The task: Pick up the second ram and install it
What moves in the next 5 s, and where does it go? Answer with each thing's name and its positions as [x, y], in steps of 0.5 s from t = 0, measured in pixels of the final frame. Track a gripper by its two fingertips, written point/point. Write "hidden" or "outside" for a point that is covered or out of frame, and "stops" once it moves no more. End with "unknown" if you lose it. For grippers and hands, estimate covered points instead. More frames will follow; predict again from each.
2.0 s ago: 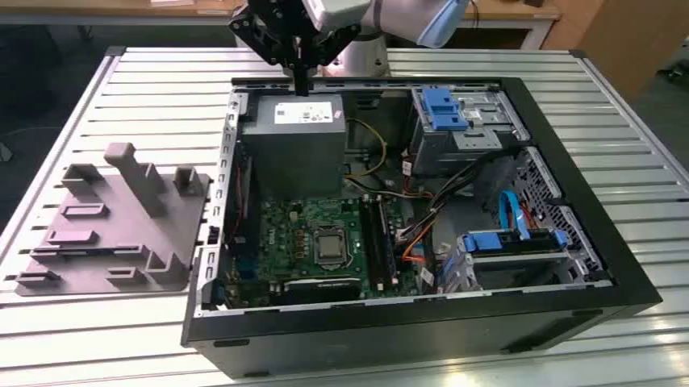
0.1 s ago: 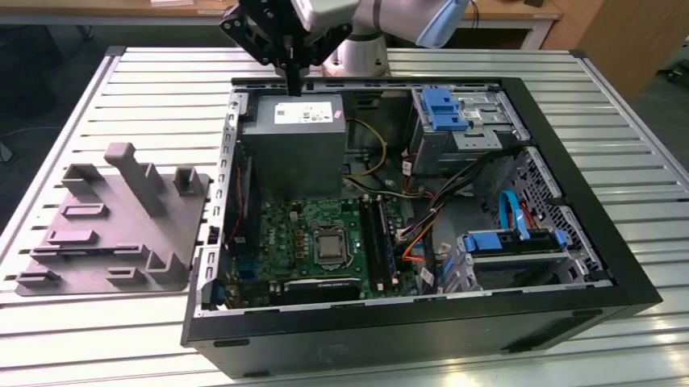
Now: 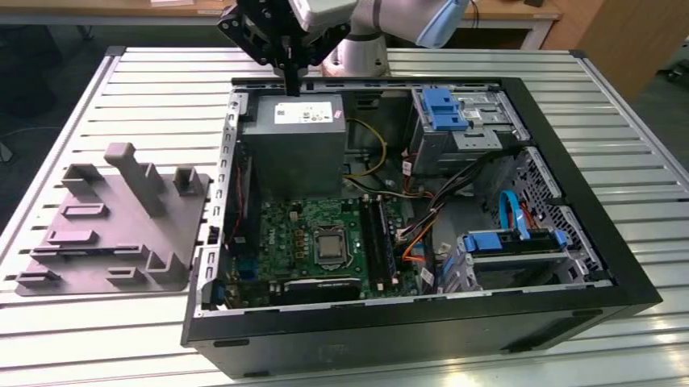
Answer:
gripper: [296, 98]/[295, 98] [286, 98]/[286, 98] [276, 98]/[276, 98] [265, 99]/[265, 99] [253, 99]/[253, 99] [238, 100]/[238, 100] [222, 100]/[222, 100] [205, 101]/[205, 101] [187, 101]/[187, 101] [168, 102]/[168, 102] [149, 103]/[149, 103]

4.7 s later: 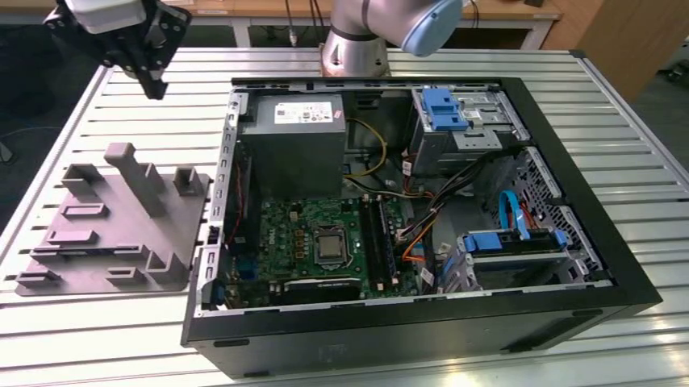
gripper: [160, 102]/[160, 102] [142, 103]/[142, 103] [125, 103]/[125, 103] [109, 104]/[109, 104] [94, 105]/[94, 105] [80, 106]/[80, 106] [70, 108]/[70, 108] [64, 112]/[64, 112] [61, 119]/[61, 119] [59, 128]/[59, 128] [58, 136]/[58, 136]

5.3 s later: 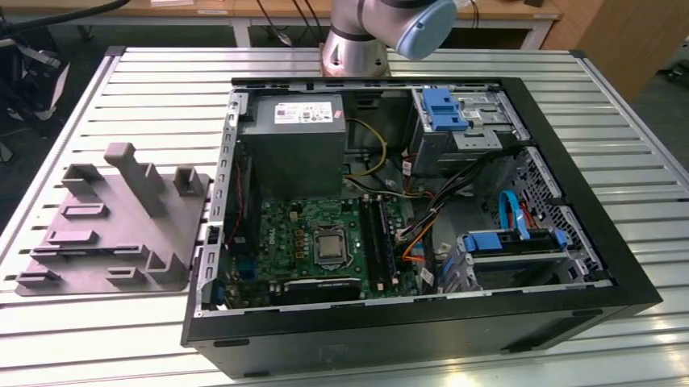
gripper: [57, 141]/[57, 141] [56, 149]/[56, 149] [54, 157]/[53, 157] [52, 165]/[52, 165] [51, 174]/[50, 174] [50, 180]/[50, 180] [50, 185]/[50, 185] [50, 189]/[49, 189] [49, 194]/[49, 194] [47, 199]/[47, 199] [47, 199]/[47, 199]

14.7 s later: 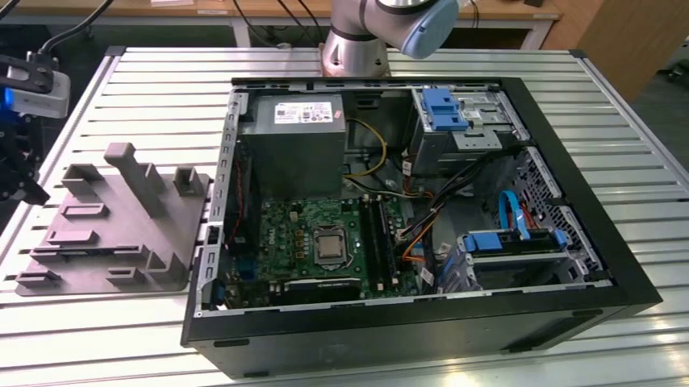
gripper: [43, 208]/[43, 208] [44, 210]/[44, 210] [46, 211]/[46, 212] [49, 213]/[48, 213] [51, 215]/[51, 216] [53, 218]/[53, 218] [56, 221]/[56, 221] [58, 224]/[58, 225] [61, 228]/[61, 228] [62, 232]/[62, 232] [63, 235]/[63, 235]

